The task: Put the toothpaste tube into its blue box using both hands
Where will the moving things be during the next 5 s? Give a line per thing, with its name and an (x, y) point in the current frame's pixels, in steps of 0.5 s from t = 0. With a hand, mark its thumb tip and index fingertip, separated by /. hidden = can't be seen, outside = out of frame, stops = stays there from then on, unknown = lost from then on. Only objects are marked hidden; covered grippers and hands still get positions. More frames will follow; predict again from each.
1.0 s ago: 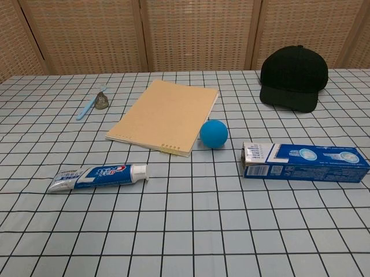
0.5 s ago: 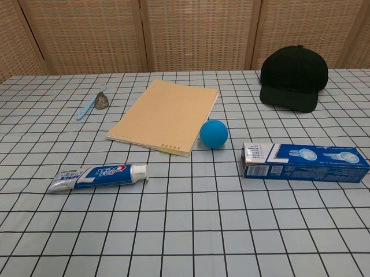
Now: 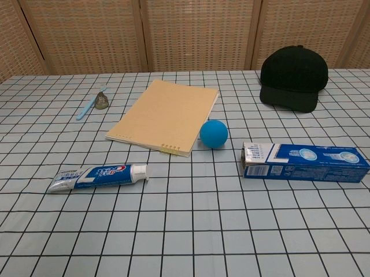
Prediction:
toothpaste tube: (98, 177) (98, 177) (98, 177) (98, 177) (98, 177) (100, 175) (101, 156) (82, 116) (52, 82) (44, 79) (39, 76)
left robot hand: outside outside (11, 173)/(31, 133) (54, 180)/(69, 148) (76, 186)/(88, 156) (83, 187)/(93, 162) (86, 165)/(92, 147) (67, 123)/(72, 105) (34, 87)/(40, 69) (25, 84)/(31, 66) (20, 80)/(25, 62)
right robot hand: outside outside outside outside outside outside outside outside (365, 170)/(357, 121) (339, 184)/(313, 137) (317, 179)/(298, 141)

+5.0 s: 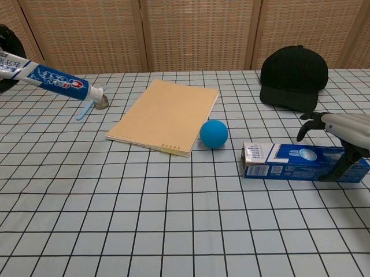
toothpaste tube: (39, 76) (47, 66) (75, 25) (95, 4) (100, 0) (108, 5) (117, 12) (131, 15) (150, 22) (168, 21) hidden
blue toothpaste box: (305, 163) (301, 161) (264, 114) (245, 84) (235, 72) (235, 71) (237, 70) (237, 69) (234, 68) (230, 54) (252, 36)
left robot hand: (20, 80)/(25, 62) (28, 70)/(33, 52) (51, 26)/(56, 15) outside (74, 0)/(80, 0) (85, 6)/(90, 0) (94, 11)/(99, 0) (109, 14)/(113, 0) (128, 18)/(130, 1) (145, 14)/(145, 0) outside
right robot hand: (317, 179)/(298, 141) (308, 175)/(303, 145) (275, 133)/(270, 100) (256, 104)/(253, 71) (246, 92)/(244, 60) (245, 91)/(244, 59) (248, 90)/(246, 59) (248, 91)/(246, 59) (246, 92)/(243, 59) (241, 79)/(242, 45) (257, 58)/(262, 24)

